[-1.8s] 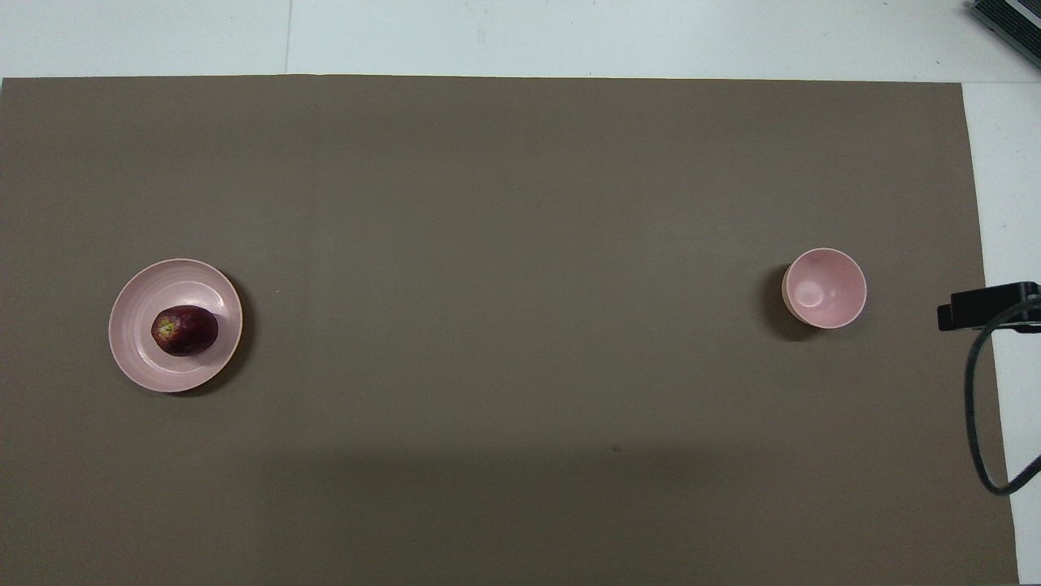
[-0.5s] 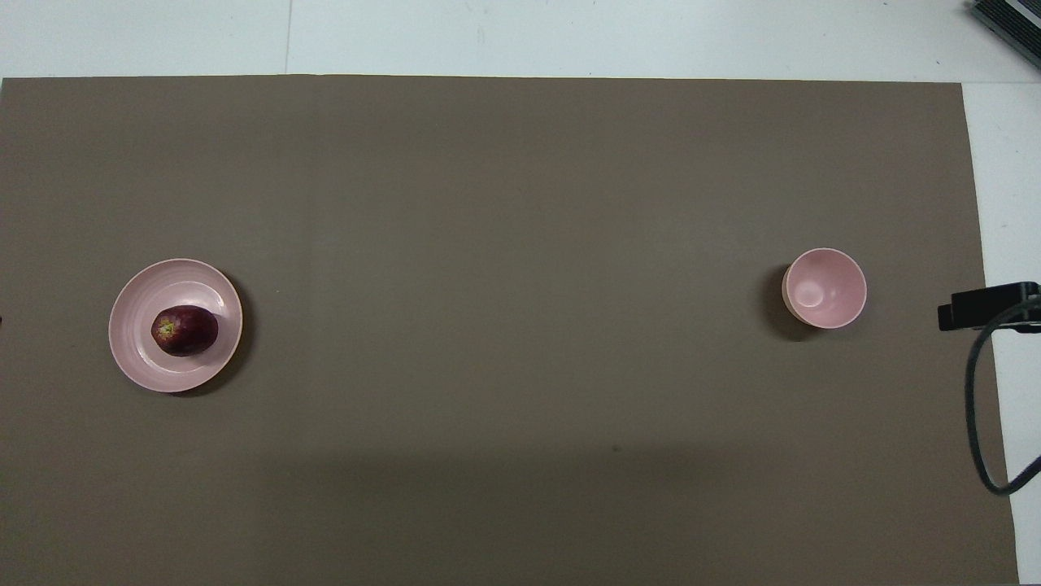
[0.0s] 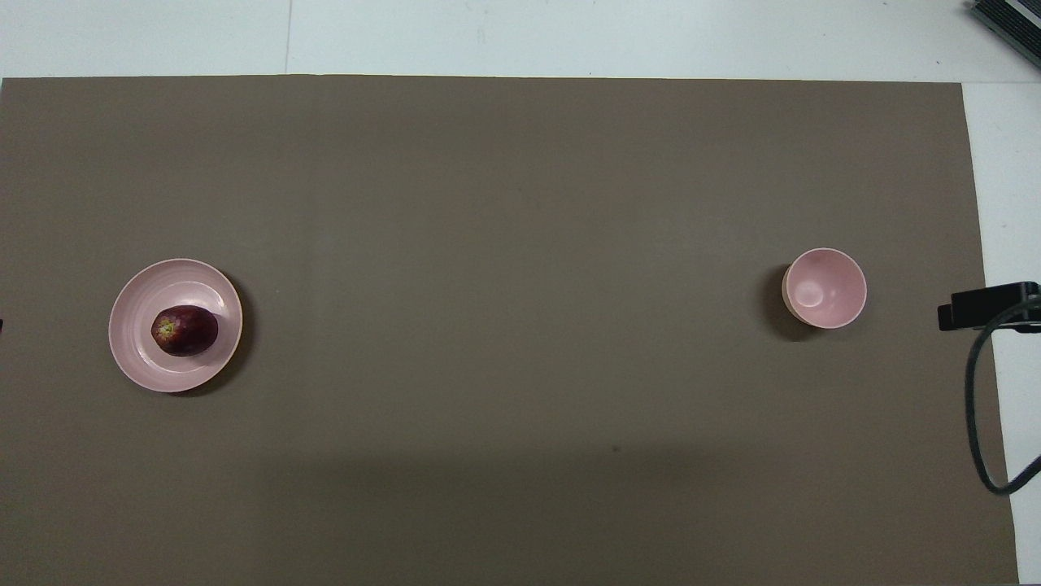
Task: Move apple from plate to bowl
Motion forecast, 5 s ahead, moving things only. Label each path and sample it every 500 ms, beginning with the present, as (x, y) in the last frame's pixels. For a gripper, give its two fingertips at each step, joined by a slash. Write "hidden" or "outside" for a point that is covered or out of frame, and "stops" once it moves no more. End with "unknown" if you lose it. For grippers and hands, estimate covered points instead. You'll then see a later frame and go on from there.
dark red apple: (184, 330) (184, 330) (184, 330) (184, 330) (184, 330) (183, 328) (183, 324) (200, 313) (269, 300) (432, 294) (505, 286)
robot's left gripper: (4, 338)/outside (63, 318)/outside (124, 299)/(45, 299) (173, 310)/(105, 310) (198, 312)/(136, 312) (205, 328)/(144, 329) (195, 318)/(148, 318) (232, 296)/(188, 301) (344, 285)/(309, 296) (443, 285)/(416, 302) (517, 265)/(488, 285)
robot's right gripper: outside/(947, 318) outside/(947, 318) outside/(946, 318) outside/(947, 318) outside/(947, 318) outside/(946, 318) outside/(946, 318) outside/(947, 320) (1039, 328)/(943, 326) (959, 333)/(879, 326) (825, 346)/(764, 310)

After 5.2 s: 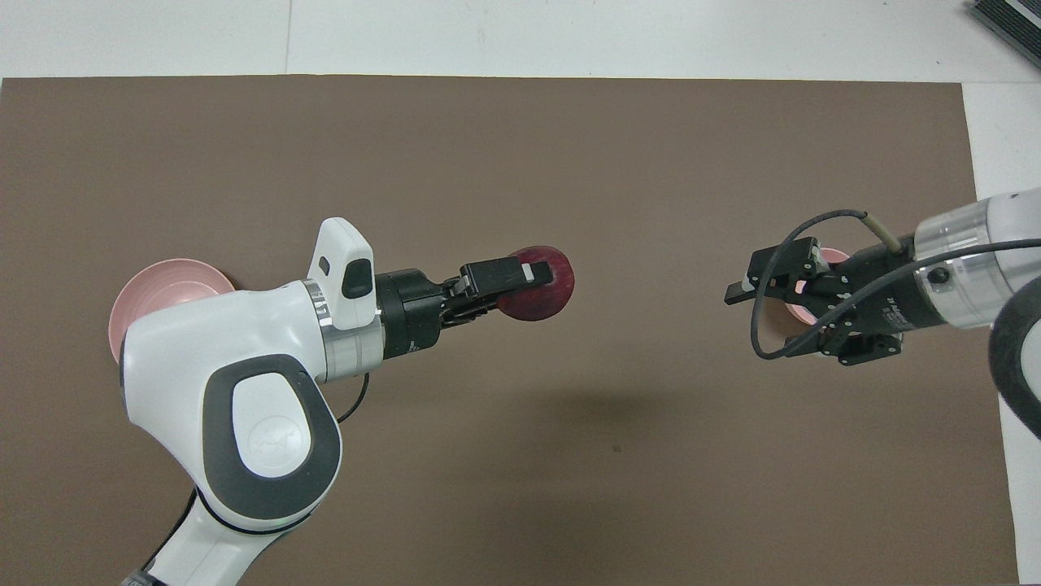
dark red apple: (534, 283) (546, 280) (547, 280) (547, 280) (546, 280) (544, 278) (541, 276) (541, 273) (546, 269) (592, 256) (650, 257)
robot's left gripper: (544, 271)/(514, 291) (555, 268)/(524, 289) (554, 268)/(523, 289) (554, 268)/(523, 289) (553, 267)/(522, 288) (552, 265)/(521, 287) (551, 264)/(520, 286) (549, 262)/(518, 284) (540, 251)/(498, 277) (535, 257)/(488, 276) (497, 276)/(447, 287)
robot's right gripper: (779, 345)/(726, 296) (714, 315)/(687, 241) (646, 287)/(623, 208) (600, 295)/(573, 218) (574, 302)/(546, 227) (560, 309)/(531, 235) (549, 313)/(520, 241) (545, 309)/(520, 247) (553, 303)/(528, 241) (593, 286)/(570, 226) (683, 283)/(651, 236)

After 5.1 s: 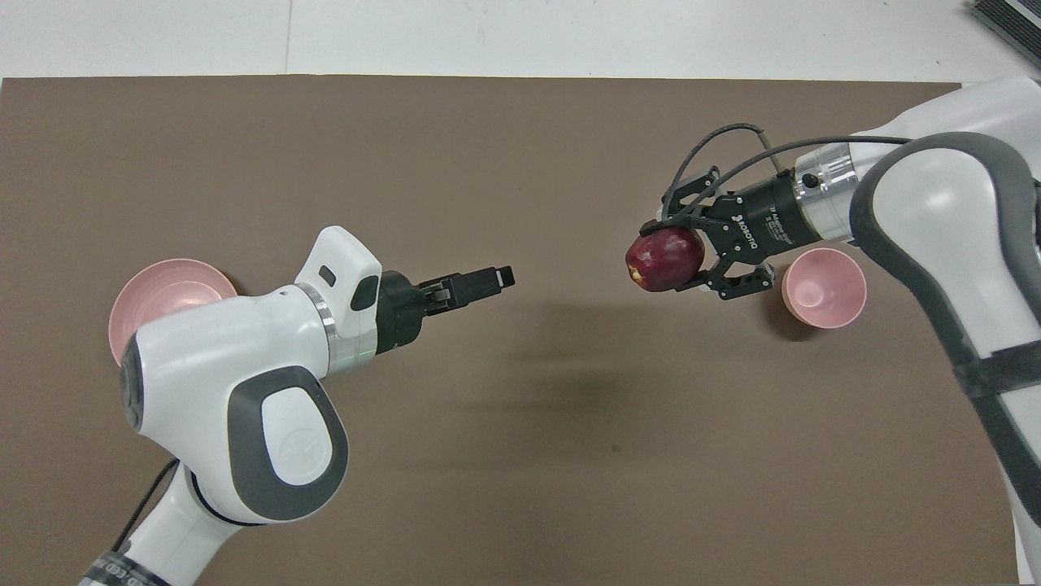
dark red apple: (665, 259) (784, 268) (828, 278) (840, 281) (838, 283) (834, 285) (830, 285) (826, 286) stops
robot's left gripper: (471, 279)/(420, 288) (318, 294)/(257, 288) (184, 271)/(105, 264) (71, 298)/outside (37, 306)/outside (23, 305)/outside stops
robot's right gripper: (707, 283)/(671, 242) (804, 272)/(753, 258) (862, 269)/(809, 271) (859, 270)/(808, 271) (860, 276)/(809, 277) (854, 278)/(804, 279) (851, 280)/(802, 281) (849, 280)/(800, 280) stops

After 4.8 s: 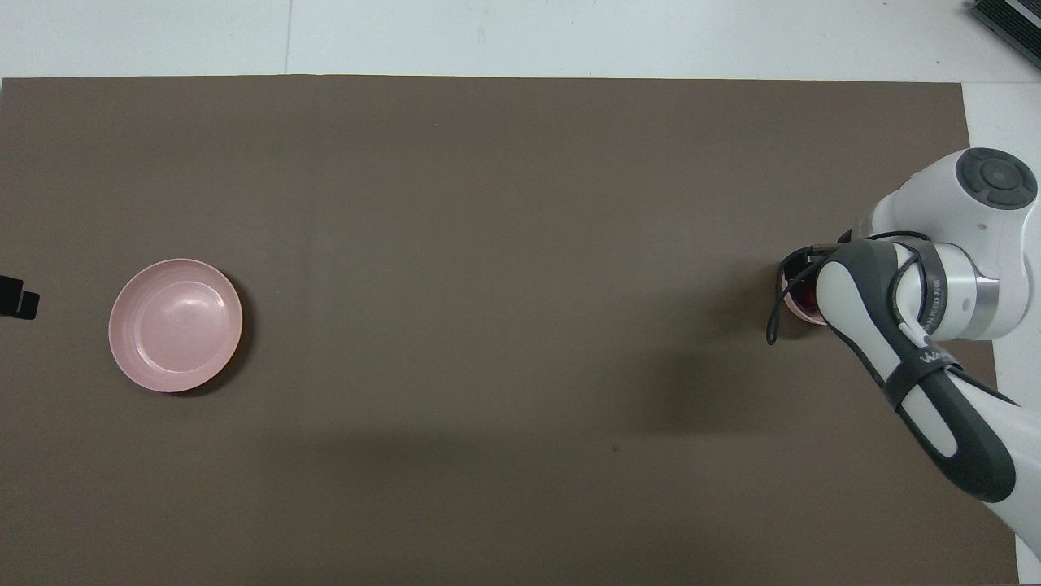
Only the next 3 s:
robot's right gripper: (851, 280)/(793, 281) (853, 277)/(794, 277) (871, 260)/(807, 259) (868, 274)/(795, 270) (950, 293)/(858, 286) (1026, 306)/(924, 301) outside/(942, 316)

